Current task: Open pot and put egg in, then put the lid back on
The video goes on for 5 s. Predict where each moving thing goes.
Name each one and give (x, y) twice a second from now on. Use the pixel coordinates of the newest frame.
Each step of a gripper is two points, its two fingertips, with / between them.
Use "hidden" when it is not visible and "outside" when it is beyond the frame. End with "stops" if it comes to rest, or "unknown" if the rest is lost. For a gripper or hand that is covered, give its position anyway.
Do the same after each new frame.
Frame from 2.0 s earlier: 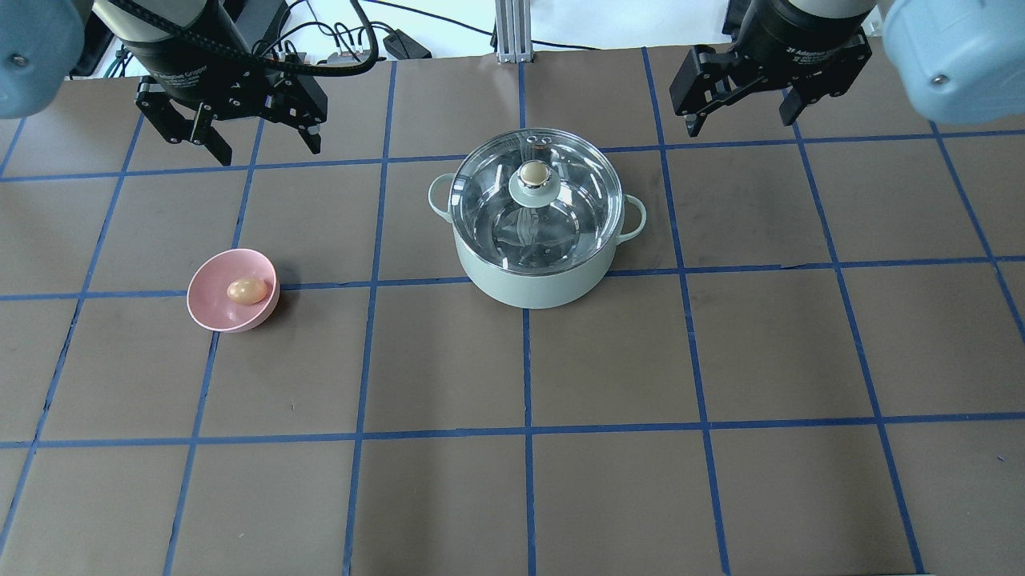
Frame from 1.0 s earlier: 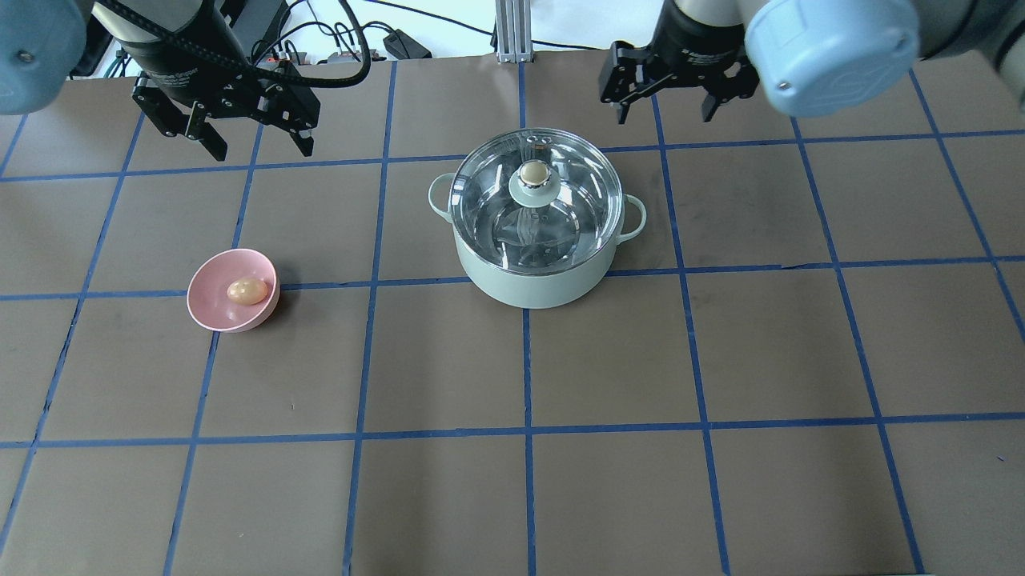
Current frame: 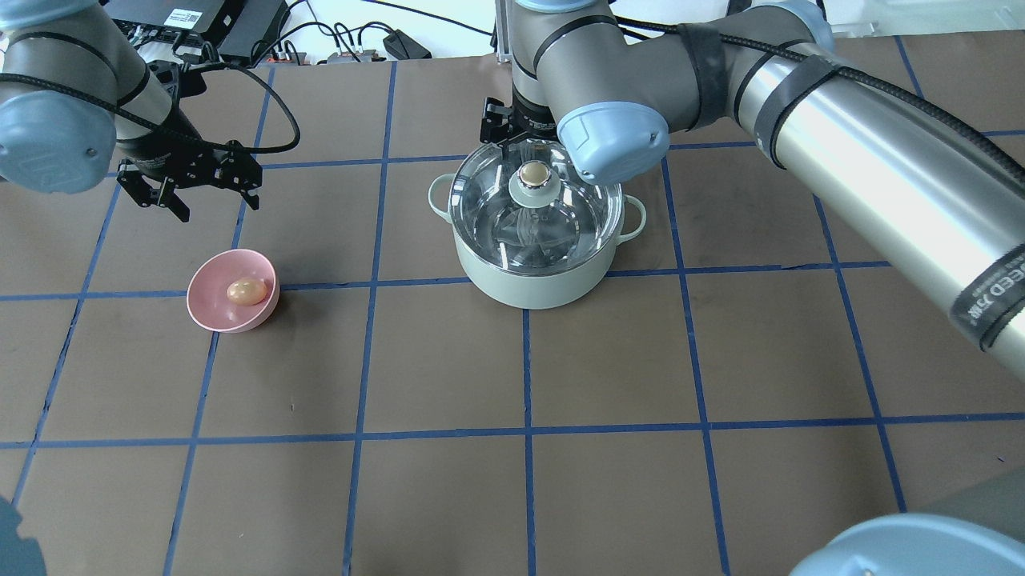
glass pot lid with knob: (536, 200) (536, 201) (536, 200) (536, 195) (641, 158) (700, 142) (784, 133) (814, 133) (818, 136) stops
brown egg: (245, 291) (245, 291) (245, 291) (245, 291) (244, 295) (243, 296) (241, 294) (235, 290) (226, 271) (217, 252) (235, 224)
robot's left gripper: (192, 226)/(253, 216) (199, 282)/(256, 272) (211, 306)/(266, 297) (214, 309)/(268, 300) (205, 304)/(260, 297) (205, 303)/(260, 296) (213, 300)/(266, 293) (219, 298)/(264, 292) (228, 298)/(256, 294) (218, 285)/(247, 280) (213, 224)/(245, 222)
robot's right gripper: (511, 160)/(575, 168) (510, 170)/(570, 178) (522, 184)/(558, 188) (528, 161)/(564, 164) (620, 130)/(658, 129) (716, 117)/(754, 112) (766, 110)/(806, 103) (801, 109)/(841, 103) (811, 111)/(852, 103) (807, 119)/(847, 111) (810, 119)/(850, 112)

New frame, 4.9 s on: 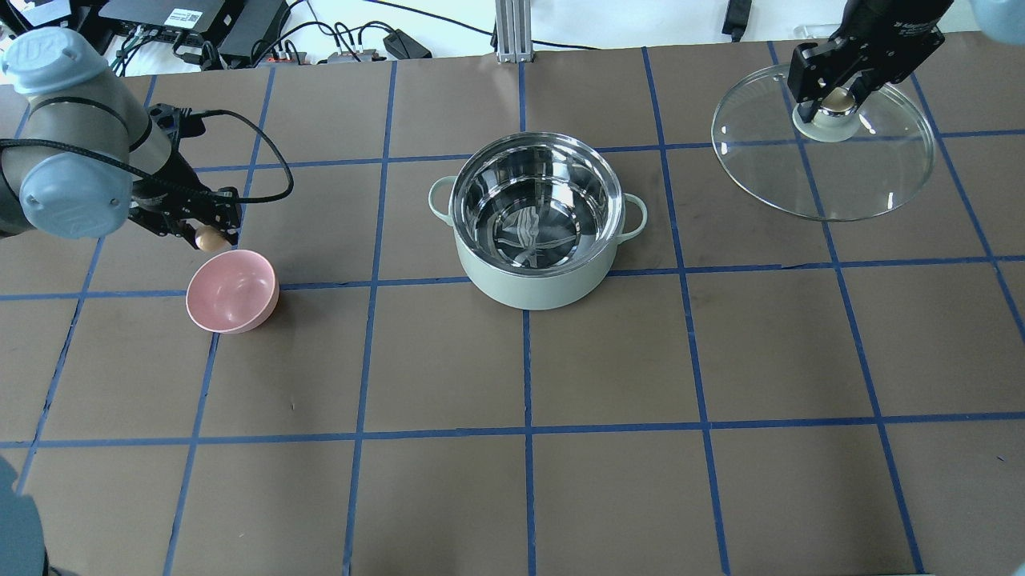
glass pot lid with knob: (823, 141) (823, 143) (823, 144) (823, 144) (823, 144) (823, 144) (823, 144) (822, 141) (796, 138) (699, 148) (602, 157)
brown egg: (210, 238) (310, 182) (423, 145) (507, 178) (531, 205) (540, 223) (541, 230) (552, 221) (552, 211) (536, 210) (520, 210)
robot's left gripper: (203, 243)/(234, 240) (281, 166)/(315, 167) (396, 143)/(431, 147) (492, 174)/(524, 179) (521, 208)/(551, 212) (531, 224)/(560, 229) (531, 231)/(559, 238) (521, 210)/(578, 222) (471, 190)/(540, 199) (309, 196)/(389, 197) (236, 198)/(318, 203)
robot's right gripper: (809, 119)/(849, 112) (810, 120)/(850, 112) (808, 123)/(848, 115) (808, 123)/(848, 115) (807, 123)/(847, 116) (807, 123)/(847, 116) (807, 122)/(847, 115) (808, 121)/(848, 114) (801, 111)/(842, 106) (709, 102)/(750, 100) (570, 121)/(608, 125)

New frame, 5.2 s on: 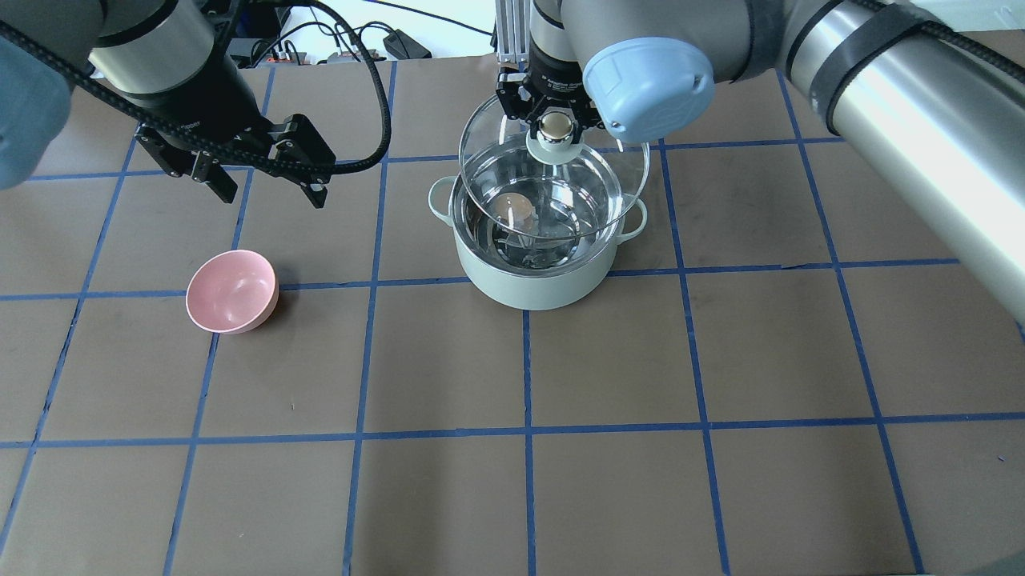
glass pot lid with knob: (554, 162) (542, 178) (539, 186) (536, 191) stops
robot's right gripper: (537, 137)/(574, 142) (529, 154)/(565, 159) (527, 163)/(562, 168) (523, 168)/(557, 173) (523, 172)/(557, 177) (523, 173)/(557, 178) (523, 173)/(558, 178) (521, 172)/(560, 178) (531, 156)/(573, 159) (627, 122)/(685, 119) (700, 113)/(785, 105)

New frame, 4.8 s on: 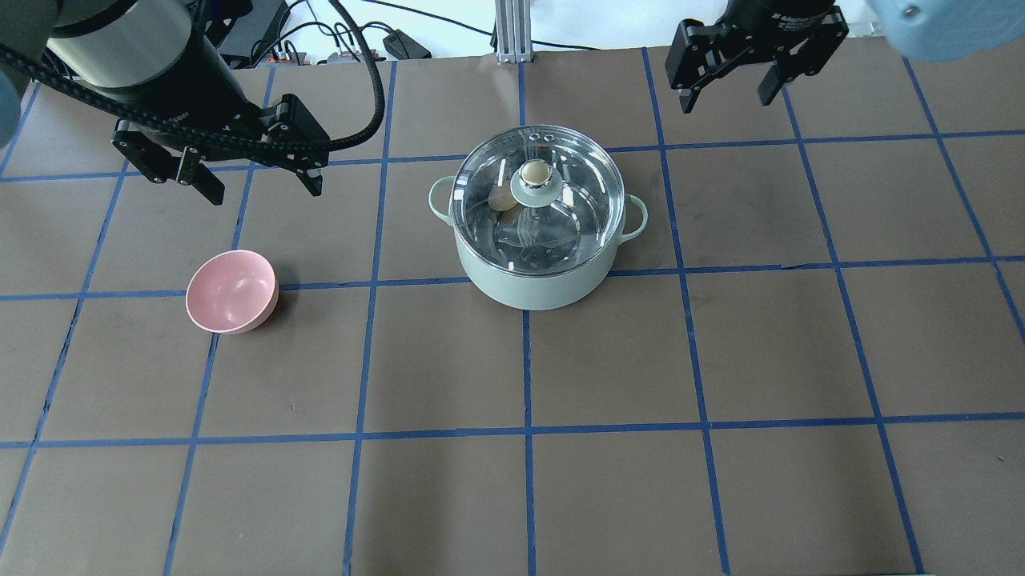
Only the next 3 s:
robot's right gripper: (683, 110)/(750, 105) (703, 133)/(788, 125) (701, 156)/(787, 146) stops

